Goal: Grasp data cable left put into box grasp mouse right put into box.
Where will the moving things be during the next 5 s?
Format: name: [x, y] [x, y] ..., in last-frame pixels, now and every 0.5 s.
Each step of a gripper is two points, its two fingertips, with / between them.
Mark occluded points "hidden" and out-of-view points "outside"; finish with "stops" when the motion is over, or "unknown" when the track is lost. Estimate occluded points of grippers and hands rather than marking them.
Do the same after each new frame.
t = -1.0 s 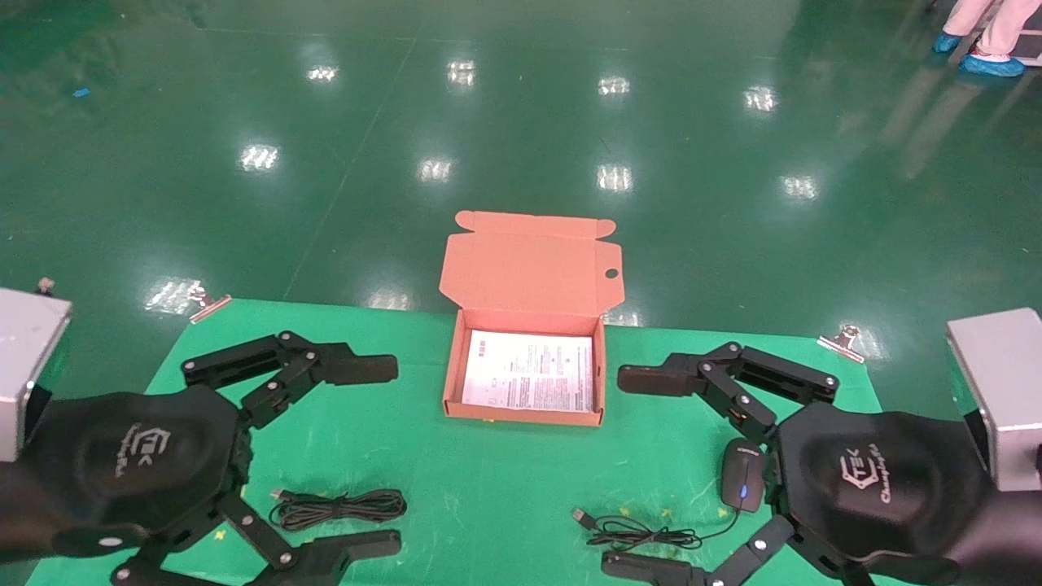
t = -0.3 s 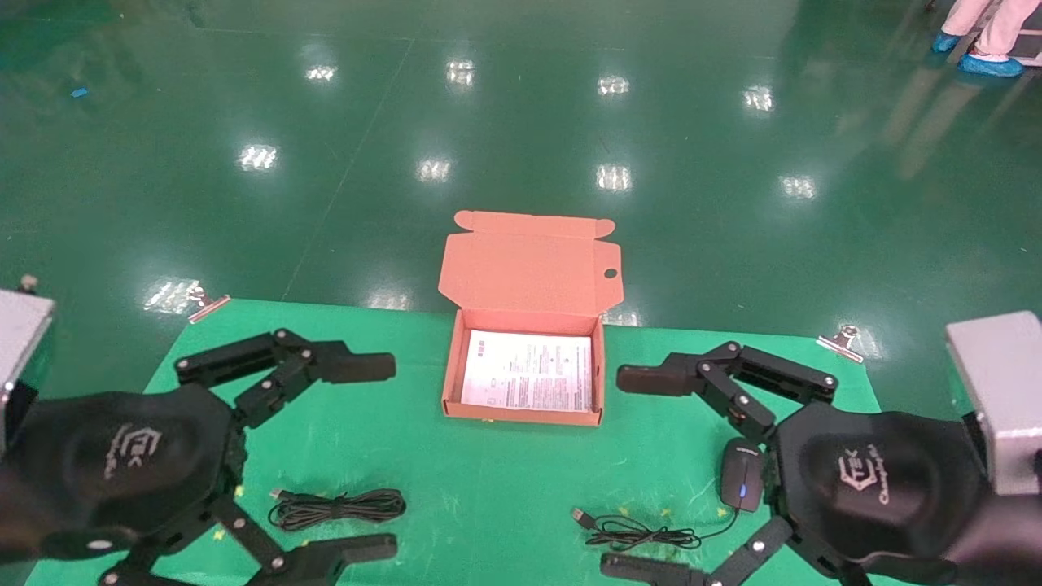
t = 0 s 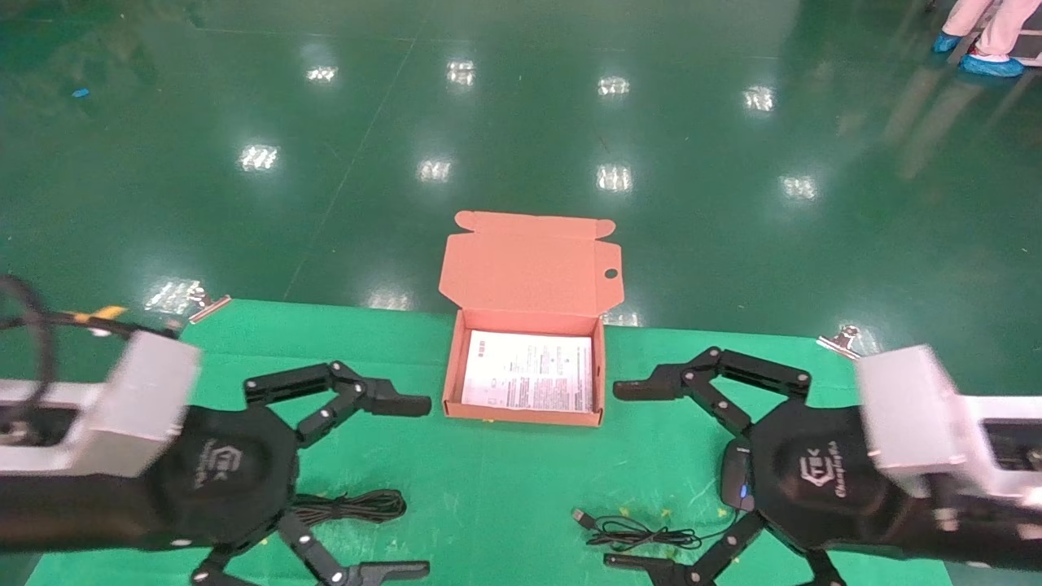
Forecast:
coiled black data cable: [337, 508] [337, 508] [337, 508] [337, 508] [337, 508] [337, 508] [337, 508] [338, 507] [340, 506] [329, 448] [375, 293]
black wired mouse: [742, 475] [742, 475] [742, 475] [742, 475] [742, 475] [742, 475] [742, 475] [742, 475] [742, 475] [738, 454] [590, 270]
robot's left gripper: [411, 543]/[413, 412] [404, 569]/[424, 470] [348, 550]/[379, 477] [326, 550]/[349, 482] [334, 546]/[340, 482] [340, 544]/[341, 482] [340, 543]/[342, 484] [343, 535]/[344, 492] [345, 521]/[346, 504] [342, 442]/[343, 434] [371, 303]/[371, 295]
robot's right gripper: [624, 552]/[626, 419] [675, 573]/[642, 474] [736, 558]/[687, 488] [716, 571]/[677, 503] [698, 574]/[666, 507] [690, 570]/[659, 507] [687, 566]/[658, 507] [681, 559]/[659, 515] [671, 544]/[664, 528] [670, 420]/[668, 416] [588, 212]/[588, 208]

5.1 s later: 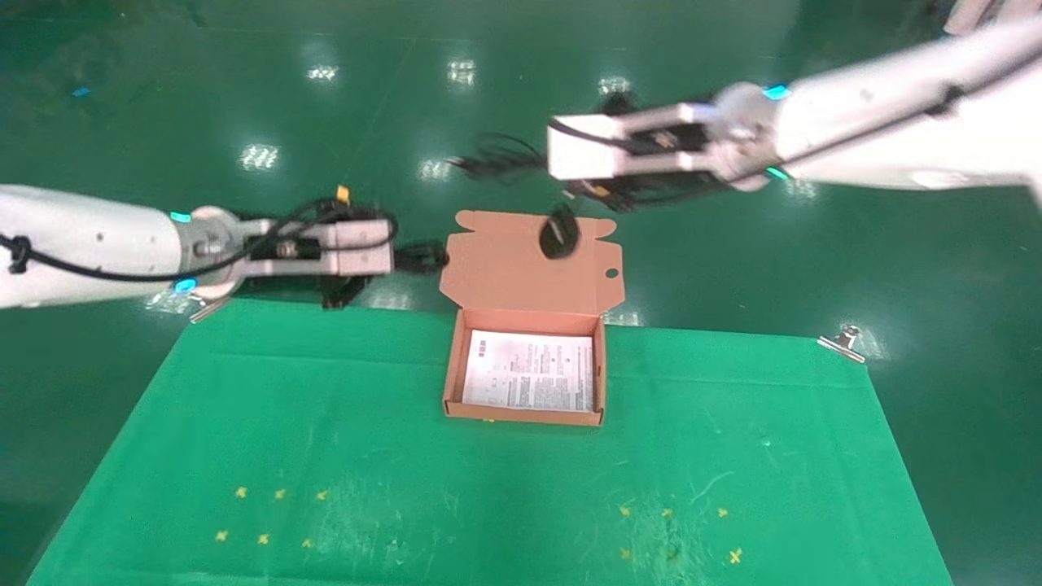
coiled black data cable: [384, 262] [382, 214] [346, 225] [293, 264] [266, 277] [267, 277] [305, 285] [410, 304] [493, 322] [516, 337] [518, 356]
black wired mouse: [560, 233] [551, 213] [525, 246] [502, 303] [494, 348] [490, 383] [510, 390] [521, 394] stops
robot's left gripper: [376, 281]/[375, 273] [379, 212]/[378, 204] [338, 245]/[337, 237] [264, 285]/[263, 277] [255, 289]/[254, 282] [255, 289]/[253, 282] [270, 292]/[269, 284] [385, 309]/[385, 302] [497, 328]/[496, 321] [508, 338]/[508, 328] [490, 296]/[488, 275]
robot's right gripper: [566, 185]/[566, 180] [518, 119]/[518, 115] [497, 166]/[496, 161] [472, 247]/[472, 243] [463, 293]/[463, 289] [492, 318]/[492, 314] [521, 334]/[523, 330] [572, 320]/[577, 302] [691, 312]/[705, 261] [714, 329]/[732, 263] [706, 275]/[726, 206]

